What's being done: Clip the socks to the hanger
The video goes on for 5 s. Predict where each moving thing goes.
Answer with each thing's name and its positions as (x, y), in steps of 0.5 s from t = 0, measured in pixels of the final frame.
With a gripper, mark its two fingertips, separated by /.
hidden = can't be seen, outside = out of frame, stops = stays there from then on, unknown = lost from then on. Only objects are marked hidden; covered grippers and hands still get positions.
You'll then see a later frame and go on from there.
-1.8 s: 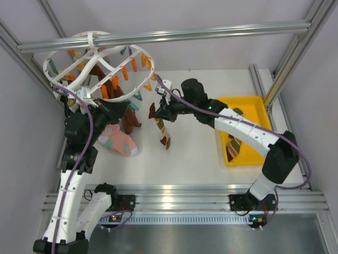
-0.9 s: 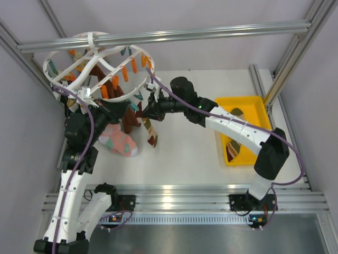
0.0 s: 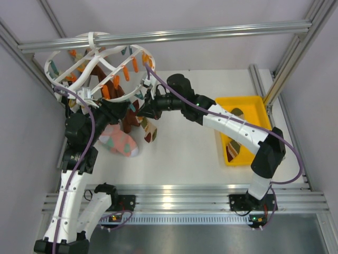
striped beige sock: (145, 123) (143, 124) (135, 125) (137, 122) (136, 123) (135, 124) (123, 125) (117, 121) (115, 120) (114, 118) (113, 117)
robot's left gripper: (124, 103)/(129, 101) (115, 105)/(124, 103) (113, 106)/(122, 104) (120, 105)/(129, 105) (123, 105)/(132, 106) (121, 105)/(130, 107) (119, 108)/(128, 108) (118, 105)/(125, 103) (119, 103)/(125, 100) (117, 100)/(125, 97) (117, 99)/(125, 97)
robot's right gripper: (137, 114)/(137, 113) (135, 114)/(135, 114) (144, 121)/(147, 113) (149, 103)/(152, 93) (139, 103)/(141, 94) (132, 106)/(132, 104) (128, 108)/(128, 107) (130, 107)/(130, 106) (130, 105)/(130, 104) (128, 105)/(128, 104) (127, 104)/(127, 103)

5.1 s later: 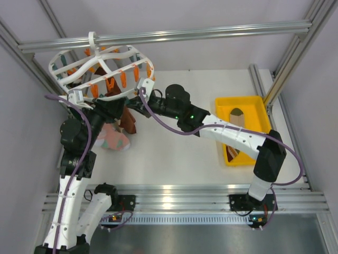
striped beige sock: (113, 116) (111, 116) (110, 122) (109, 125) (107, 124) (109, 124) stops
striped beige sock: (236, 134) (236, 134) (236, 134) (236, 134) (236, 134) (236, 134) (236, 134) (236, 134) (236, 134) (236, 134) (231, 127)
robot's left gripper: (117, 99)/(125, 97) (116, 104)/(125, 102) (111, 107)/(123, 104) (111, 107)/(121, 103) (110, 106)/(119, 102) (115, 104)/(117, 103) (116, 101)/(117, 101) stops
robot's right gripper: (127, 104)/(127, 103) (125, 108)/(125, 106) (120, 110)/(120, 109) (118, 111)/(119, 110) (118, 111)/(118, 110) (119, 112)/(120, 110) (130, 134)/(133, 120) (203, 126)/(210, 108) (235, 147)/(232, 131) (236, 158)/(230, 144) (232, 146)/(232, 145)

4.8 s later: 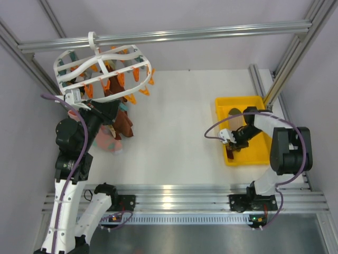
striped beige sock: (234, 132) (226, 117) (203, 116) (182, 119) (162, 122) (146, 125) (142, 127) (140, 125) (139, 124) (137, 128) (129, 126)
robot's left gripper: (117, 100)/(118, 100) (117, 100)/(118, 100) (117, 100)/(118, 99) (119, 100)/(120, 100) (120, 101)/(121, 100) (120, 101)/(121, 101) (121, 101)/(122, 101) (121, 101)/(122, 101) (116, 104)/(125, 101) (110, 114)/(125, 112) (106, 123)/(125, 126)
robot's right gripper: (232, 150)/(231, 148) (232, 115)/(232, 114) (183, 115)/(184, 114) (154, 116)/(155, 116) (143, 118)/(144, 118) (139, 118)/(139, 118) (136, 117)/(137, 116) (133, 115)/(134, 115) (132, 115)/(133, 114) (131, 117)/(134, 113) (151, 120)/(160, 110)

